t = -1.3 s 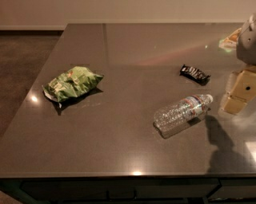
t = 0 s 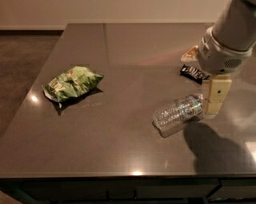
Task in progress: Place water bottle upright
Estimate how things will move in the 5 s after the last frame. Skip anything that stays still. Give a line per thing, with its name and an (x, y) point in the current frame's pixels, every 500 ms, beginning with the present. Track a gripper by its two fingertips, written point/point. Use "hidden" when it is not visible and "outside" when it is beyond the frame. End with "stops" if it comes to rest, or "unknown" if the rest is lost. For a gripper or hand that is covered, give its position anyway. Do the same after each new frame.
clear plastic water bottle: (182, 111) (182, 111) (181, 110) (180, 109) (182, 111) (178, 106) (176, 98) (175, 81) (174, 71) (172, 65) (173, 62)
robot gripper with tan fingers: (181, 60)/(208, 117) (172, 69)/(208, 120) (168, 75)/(210, 121) (167, 81)/(209, 121) (168, 91)/(198, 120) (172, 93)/(194, 113) (173, 85)/(190, 102) (171, 68)/(188, 84) (169, 59)/(185, 72) (166, 53)/(183, 63) (166, 51)/(183, 59)

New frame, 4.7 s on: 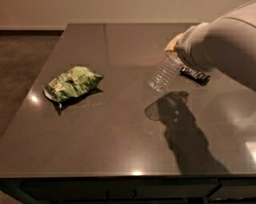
clear plastic water bottle: (172, 63) (175, 60) (182, 53) (173, 54) (165, 55) (163, 59) (173, 67) (180, 74) (183, 76) (185, 79) (184, 81)
robot gripper with tan fingers: (165, 51)/(182, 60) (168, 50)/(184, 56) (173, 47)/(188, 49) (164, 50)/(180, 49) (154, 52)/(172, 50) (152, 56)/(171, 53) (162, 66)/(183, 61) (170, 74)/(192, 68) (173, 76)/(195, 71) (174, 78)/(198, 73) (171, 81)/(198, 74)

